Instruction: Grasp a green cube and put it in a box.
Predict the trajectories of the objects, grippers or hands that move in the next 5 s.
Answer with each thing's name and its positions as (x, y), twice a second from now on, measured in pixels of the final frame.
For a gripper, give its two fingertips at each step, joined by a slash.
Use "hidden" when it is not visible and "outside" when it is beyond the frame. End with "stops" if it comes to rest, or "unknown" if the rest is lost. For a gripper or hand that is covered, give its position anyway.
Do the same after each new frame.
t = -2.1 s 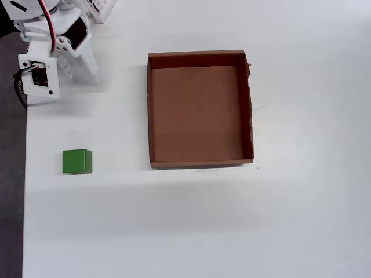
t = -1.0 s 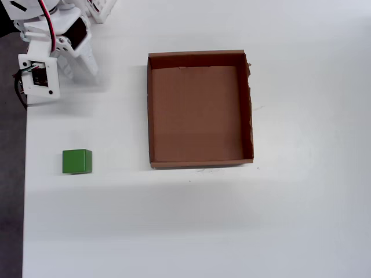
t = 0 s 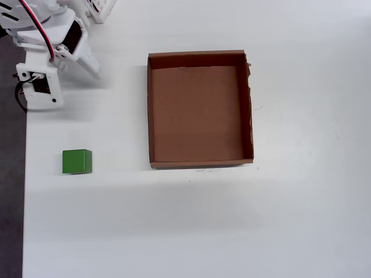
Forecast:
green cube: (77, 162) (77, 162) (77, 162) (77, 162) (77, 162) (77, 162) (78, 162) (91, 163) hidden hidden hidden
gripper: (70, 70)/(81, 74) (53, 105)/(68, 108) (53, 149)/(71, 151) (59, 158)/(75, 160) (67, 163)/(78, 164) (70, 162)/(74, 163) (71, 162)/(73, 162) (74, 162)/(75, 162) (121, 153)/(122, 153) (175, 123)/(176, 123) (190, 112)/(190, 112)

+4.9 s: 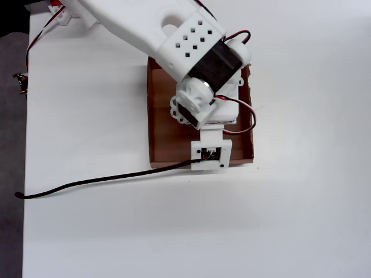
gripper: (189, 113)/(189, 113) (187, 108)/(188, 108) (191, 118)/(199, 118) (134, 131)/(146, 132) (84, 109)/(95, 110) (76, 76)/(86, 77) (76, 68)/(83, 69) (77, 68)/(82, 69) (82, 67)/(88, 68) stops

